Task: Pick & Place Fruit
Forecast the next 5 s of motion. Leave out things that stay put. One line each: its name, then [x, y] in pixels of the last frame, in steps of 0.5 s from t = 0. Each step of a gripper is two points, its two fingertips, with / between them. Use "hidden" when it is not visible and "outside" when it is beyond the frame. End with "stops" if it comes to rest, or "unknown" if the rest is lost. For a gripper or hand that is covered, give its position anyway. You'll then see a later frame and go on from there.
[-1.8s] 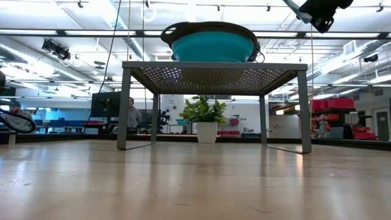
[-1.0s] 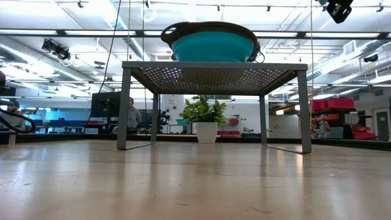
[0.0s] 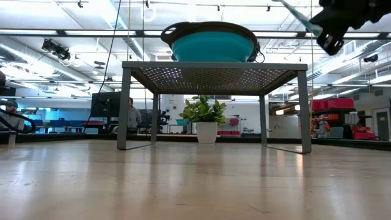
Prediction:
teal-handled knife: [298, 15] [289, 17] [284, 27] [281, 40] [278, 54] [276, 51] [278, 50] [280, 53] [276, 60] [274, 64] [273, 64]
robot's right gripper: [310, 25]/[308, 30] [304, 23]/[302, 29] [301, 35]/[302, 41] [300, 39]/[302, 44] [284, 46]/[287, 52] [278, 46]/[280, 51] [282, 39]/[285, 44] [283, 47]/[287, 52] [278, 63]/[282, 67] [278, 64]/[282, 68] [276, 62]/[283, 71]

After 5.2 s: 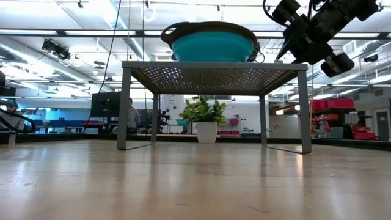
robot's right gripper: [276, 62]/[284, 71] [268, 44]/[273, 53] [265, 20]/[267, 26] [267, 8]/[267, 12] outside outside outside outside outside [317, 11]/[317, 11] [320, 33]/[320, 34]

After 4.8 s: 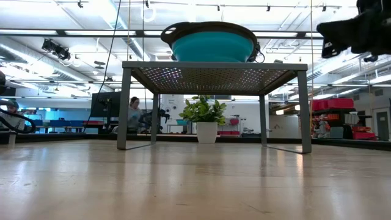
robot's left gripper: outside outside outside outside outside [99, 5]/[99, 5] [101, 36]/[100, 36] [100, 42]/[100, 41] [99, 50]/[98, 50] stops
robot's right gripper: [318, 29]/[318, 29] [319, 45]/[319, 45] [312, 51]/[312, 51] stops

